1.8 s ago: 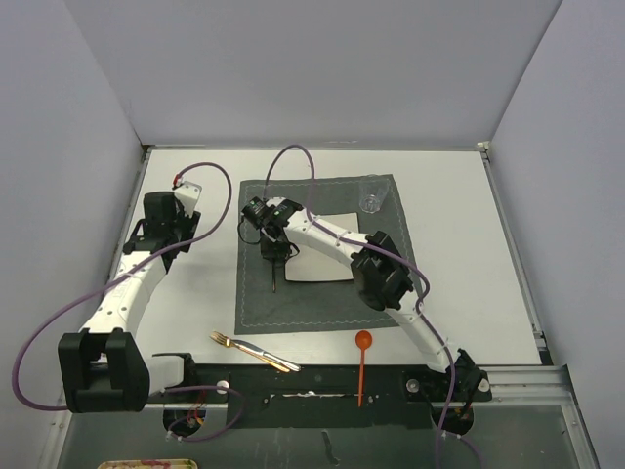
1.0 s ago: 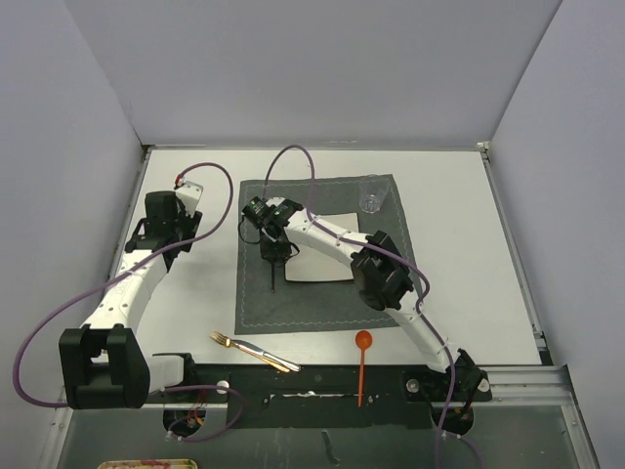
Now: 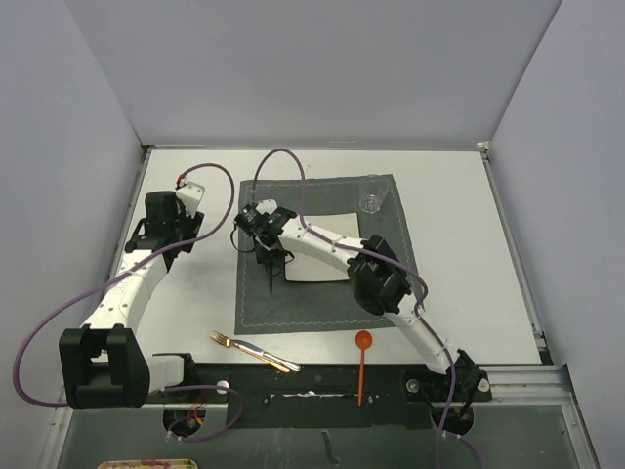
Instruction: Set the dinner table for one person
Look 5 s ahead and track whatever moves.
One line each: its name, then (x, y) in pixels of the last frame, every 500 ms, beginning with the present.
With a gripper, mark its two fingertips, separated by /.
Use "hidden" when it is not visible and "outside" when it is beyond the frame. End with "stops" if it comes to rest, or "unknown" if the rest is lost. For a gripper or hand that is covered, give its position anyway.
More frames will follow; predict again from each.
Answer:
robot's left gripper: (163, 228)/(185, 236) (165, 231)/(187, 239) (195, 230)/(213, 240) (234, 268)/(244, 286) (247, 317)/(246, 339) (255, 327)/(249, 349) (275, 333)/(270, 352) (280, 344)/(274, 362) (283, 339)/(278, 357) (281, 343)/(276, 360) (284, 346)/(278, 362)
robot's right gripper: (266, 261)/(272, 260) (266, 258)/(272, 256) (280, 247)/(282, 247) (353, 189)/(355, 189) (398, 183)/(403, 181) (411, 194)/(416, 192) (417, 198)/(422, 196) stops

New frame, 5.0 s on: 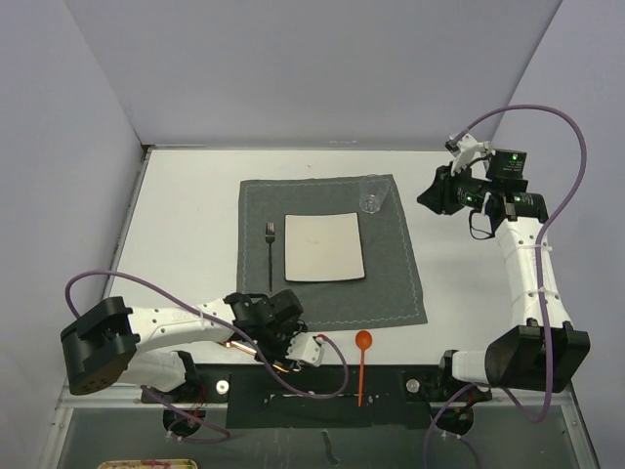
silver knife: (266, 355) (268, 349) (271, 342) (278, 338) stops
robot's left gripper: (285, 345)/(278, 362) (294, 333)/(289, 349) (293, 327)/(288, 344) (274, 347)/(267, 363) (255, 357)/(249, 370) (260, 347)/(254, 360) (260, 348)/(253, 360) (259, 347)/(253, 358) (254, 348)/(249, 358) (251, 350)/(248, 355) (249, 353)/(248, 354)
robot's right gripper: (418, 198)/(422, 197) (418, 198)/(421, 196) (417, 198)/(421, 196) (418, 196)/(421, 194) (423, 195)/(426, 193) (422, 195)/(426, 193) (422, 194)/(426, 192) (423, 192)/(426, 190) (428, 188)/(431, 187) (438, 181)/(442, 180) (443, 180)/(447, 178)

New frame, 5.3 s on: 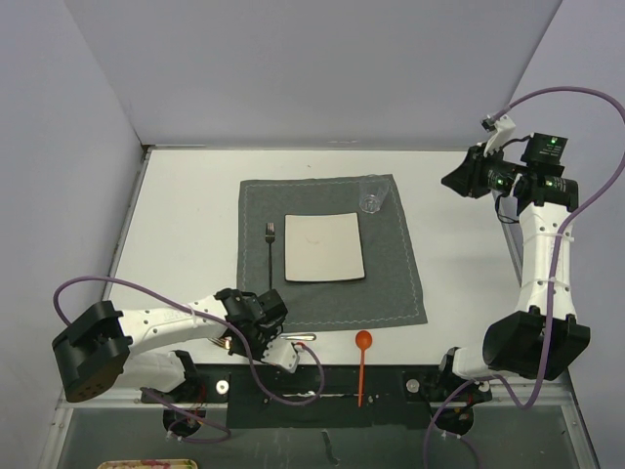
gold fork: (245, 352) (246, 349) (251, 342) (257, 329) (253, 330) (245, 328) (244, 322) (247, 308) (246, 293) (244, 279) (247, 271)
robot's left gripper: (249, 353)/(248, 355) (250, 350)/(249, 351) (251, 345)/(251, 346) (260, 331)/(259, 333) (256, 332)/(255, 333) (246, 333)/(244, 334) (243, 326)/(242, 327) (248, 305)/(246, 306) (247, 295)/(245, 295) (243, 280)/(242, 280) (248, 271)/(246, 271)
robot's right gripper: (443, 180)/(446, 178) (443, 179)/(447, 177) (445, 177)/(449, 176) (448, 177)/(451, 176) (448, 176)/(451, 175) (456, 174)/(459, 173) (463, 173)/(466, 172) (478, 181)/(481, 181) (480, 194)/(483, 193) (478, 200)/(480, 199) (480, 201)/(482, 201)

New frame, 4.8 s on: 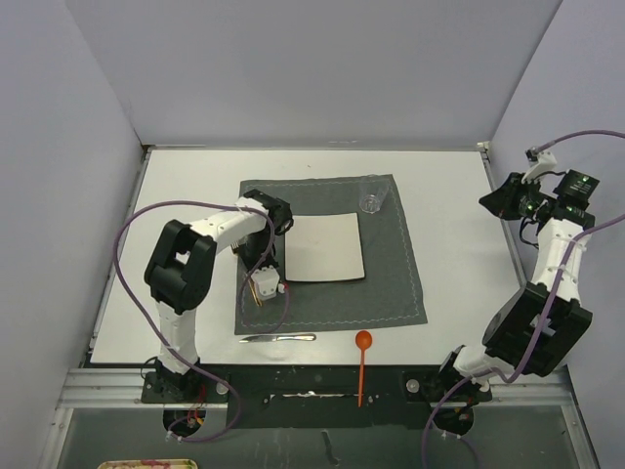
gold fork: (246, 272) (249, 270) (251, 268) (252, 268) hidden hidden hidden hidden (262, 263) stops
robot's left gripper: (246, 271)/(245, 271) (251, 270)/(250, 270) (253, 269)/(252, 270) (261, 266)/(244, 271) (263, 265)/(248, 269) (267, 264)/(250, 269) (271, 257)/(250, 262) (272, 242)/(253, 250) (269, 230)/(268, 235) (266, 256)/(266, 257) (254, 285)/(254, 286)
robot's right gripper: (480, 200)/(483, 200) (482, 201)/(484, 201) (484, 201)/(486, 201) (484, 202)/(486, 203) (484, 201)/(486, 202) (486, 197)/(488, 197) (487, 194)/(488, 194) (486, 191)/(488, 192) (492, 189)/(494, 189) stops

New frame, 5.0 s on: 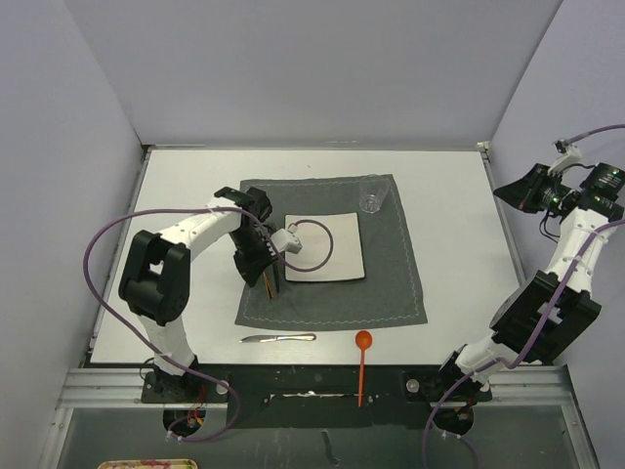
robot's left gripper: (254, 285)/(254, 286) (255, 278)/(256, 279) (255, 274)/(256, 275) (254, 275)/(254, 276) (248, 280)/(248, 281) (239, 284)/(239, 286) (239, 260)/(243, 272) (251, 261)/(255, 266) (243, 258)/(258, 265) (241, 268)/(254, 271) (243, 267)/(250, 267)
robot's right gripper: (496, 192)/(497, 192) (496, 191)/(498, 191) (495, 192)/(497, 193) (494, 193)/(495, 193) (490, 191)/(491, 191) (483, 187)/(485, 187) (482, 186)/(484, 186) (480, 186)/(481, 186) (481, 184)/(482, 184) (478, 189)/(479, 190) (476, 191)/(477, 192)

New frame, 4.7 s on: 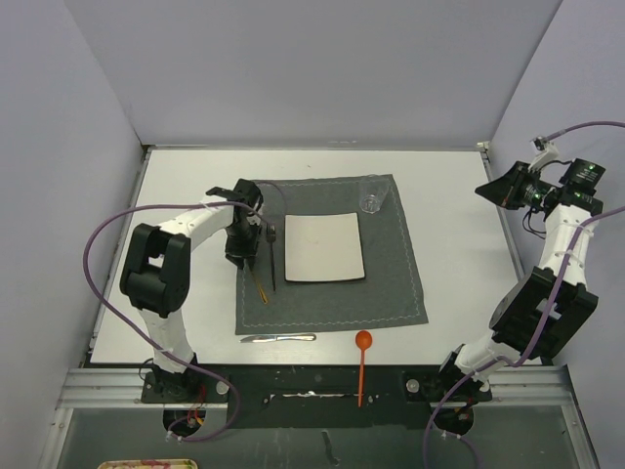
gold fork: (252, 269) (252, 269) (252, 269) (252, 269) (252, 269) (251, 270) (253, 269) (256, 265) (257, 254) stops
robot's left gripper: (244, 268)/(252, 269) (243, 266)/(249, 265) (245, 263)/(250, 262) (246, 262)/(250, 261) (248, 263)/(251, 263) (250, 263)/(251, 263) (253, 262)/(255, 262) (256, 252)/(258, 252) (257, 246)/(258, 246) stops

